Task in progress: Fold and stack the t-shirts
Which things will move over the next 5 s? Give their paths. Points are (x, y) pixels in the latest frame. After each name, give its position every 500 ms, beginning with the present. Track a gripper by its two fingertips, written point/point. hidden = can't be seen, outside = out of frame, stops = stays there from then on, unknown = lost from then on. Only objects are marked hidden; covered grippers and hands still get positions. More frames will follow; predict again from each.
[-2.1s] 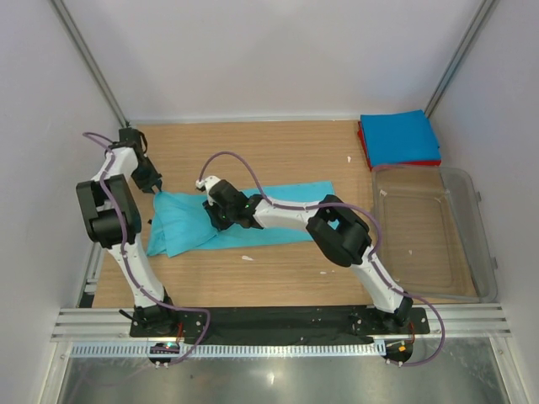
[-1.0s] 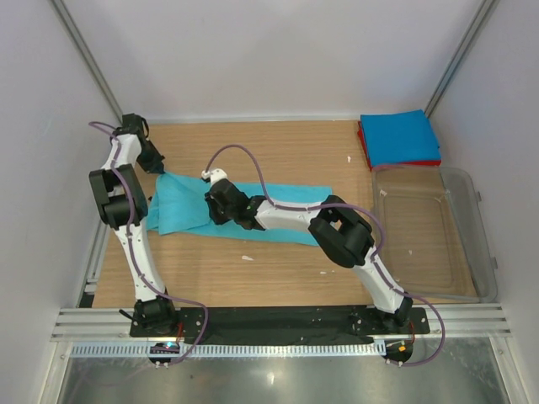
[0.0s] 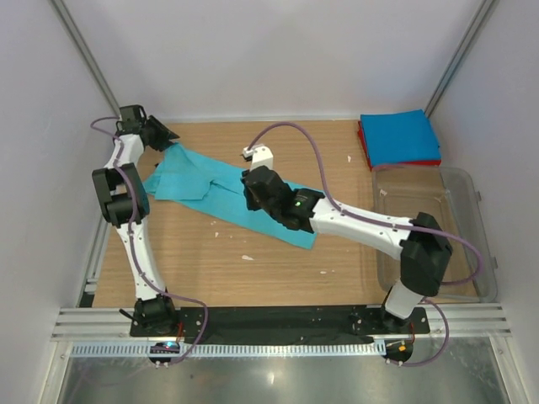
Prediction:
turquoise t-shirt: (232, 197) (232, 197) (232, 197) (229, 200) (226, 211) (224, 219) (224, 219) (227, 213) (247, 208) (262, 210) (265, 210)
robot's left gripper: (175, 142)/(178, 136) (191, 140)/(197, 136) (260, 191)/(260, 191) (266, 221)/(266, 221) (231, 250)/(231, 250) (190, 191)/(190, 191) (176, 182)/(176, 182) (179, 174)/(179, 174) (214, 156)/(215, 155) (255, 154)/(259, 152) (224, 177)/(232, 174)
robot's right gripper: (245, 193)/(249, 192) (281, 199)/(286, 198) (301, 210)/(306, 209) (309, 207)/(315, 207) (313, 204)/(319, 204) (286, 224)/(295, 222) (290, 236)/(300, 233) (297, 245)/(300, 244) (303, 258)/(303, 258) (302, 269)/(304, 269) (301, 260)/(310, 261)

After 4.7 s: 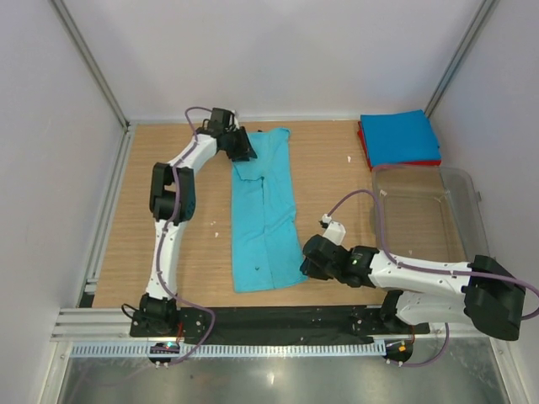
turquoise t-shirt: (265, 211) (265, 210) (264, 210) (264, 210) (264, 210) (264, 212) (264, 217) (264, 212) (264, 202) (263, 190) (262, 183)
robot's left gripper: (250, 158)/(255, 156) (223, 216)/(232, 213) (224, 273)/(235, 269) (231, 284)/(240, 280) (227, 288)/(234, 286) (228, 289)/(228, 289) (227, 293)/(227, 293) (229, 290)/(229, 290) (235, 255)/(235, 255) (239, 196)/(239, 196) (233, 178)/(233, 178)
robot's right gripper: (302, 268)/(308, 269) (303, 259)/(311, 260) (306, 274)/(314, 275) (304, 283)/(304, 283) (300, 288)/(300, 288) (301, 289)/(301, 289) (300, 298)/(300, 298) (300, 294)/(300, 294) (302, 256)/(302, 256) (291, 206)/(291, 206) (291, 184)/(291, 184)

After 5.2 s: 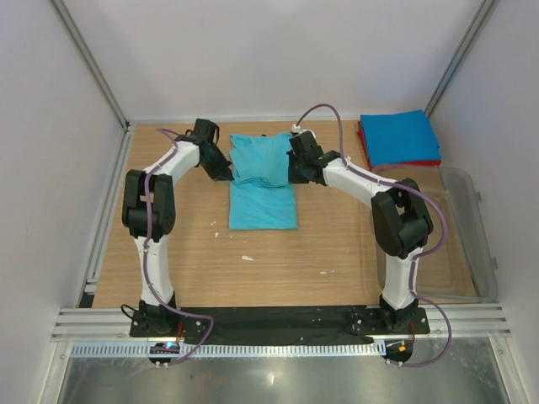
robot's left gripper: (233, 178)/(233, 178) (231, 177)/(236, 173) (237, 182)/(240, 180) (238, 175)/(240, 173) (234, 175)/(241, 172) (229, 176)/(237, 173) (232, 176)/(236, 174) (229, 175)/(235, 173) (241, 191)/(248, 189) (234, 225)/(240, 223) (227, 222)/(233, 219)
robot's right gripper: (292, 179)/(292, 179) (291, 173)/(295, 173) (292, 173)/(294, 173) (290, 182)/(292, 182) (291, 177)/(297, 177) (286, 172)/(291, 172) (293, 174)/(293, 174) (295, 174)/(298, 174) (285, 187)/(285, 187) (296, 221)/(296, 221) (298, 219)/(298, 219)

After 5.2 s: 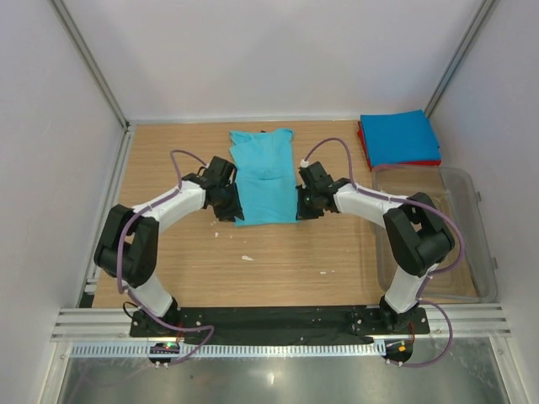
turquoise t-shirt: (264, 178) (264, 178) (264, 178) (264, 178) (265, 179) (266, 189) (267, 210) (269, 209) (268, 196) (267, 185) (268, 179)
robot's left gripper: (237, 220)/(243, 218) (233, 226)/(239, 224) (224, 229)/(233, 225) (229, 228)/(236, 223) (234, 224)/(236, 223) (229, 233)/(229, 233) (228, 251)/(228, 251) (227, 242)/(227, 242) (228, 198)/(228, 198) (232, 157)/(232, 157) (237, 147)/(237, 147)
robot's right gripper: (298, 218)/(298, 218) (300, 219)/(300, 219) (300, 221)/(307, 222) (303, 220)/(310, 223) (298, 218)/(303, 220) (302, 233)/(302, 233) (305, 255)/(305, 255) (308, 247)/(308, 247) (308, 204)/(308, 204) (306, 164)/(306, 164) (303, 156)/(303, 156)

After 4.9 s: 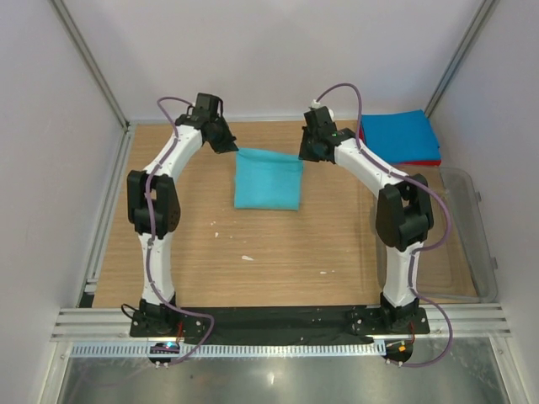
robot's left gripper: (237, 148)/(237, 148) (238, 144)/(240, 143) (227, 156)/(234, 153) (239, 160)/(244, 158) (246, 156)/(246, 156) (239, 160)/(241, 158) (244, 169)/(246, 167) (247, 195)/(250, 193) (246, 203)/(249, 201) (241, 202)/(246, 200) (242, 207)/(246, 205)
robot's right gripper: (303, 157)/(303, 157) (301, 147)/(307, 148) (296, 159)/(308, 161) (293, 163)/(305, 163) (302, 165)/(304, 165) (302, 163)/(310, 165) (305, 178)/(310, 180) (302, 201)/(303, 201) (306, 209)/(307, 209) (305, 191)/(320, 194) (297, 166)/(312, 169)

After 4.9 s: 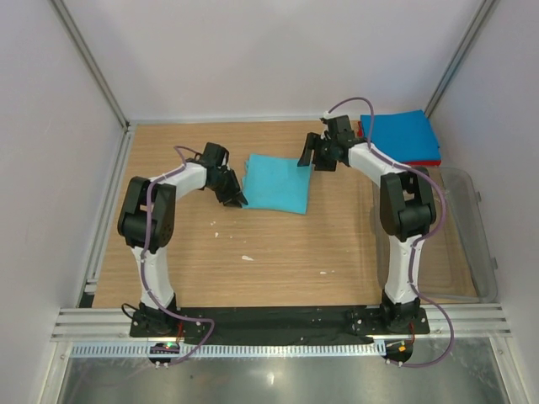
turquoise t-shirt: (276, 183) (276, 183) (276, 183) (280, 183) (307, 169) (334, 156) (356, 146) (375, 138) (385, 132) (385, 135) (390, 131)
robot's right gripper: (298, 166)/(314, 169) (296, 172)/(312, 174) (299, 172)/(307, 173) (306, 171)/(306, 171) (329, 147)/(329, 147) (352, 131)/(352, 131) (373, 116)/(374, 116) (387, 116)/(387, 116) (397, 104)/(397, 104) (397, 111)/(398, 111) (403, 106)/(404, 105)

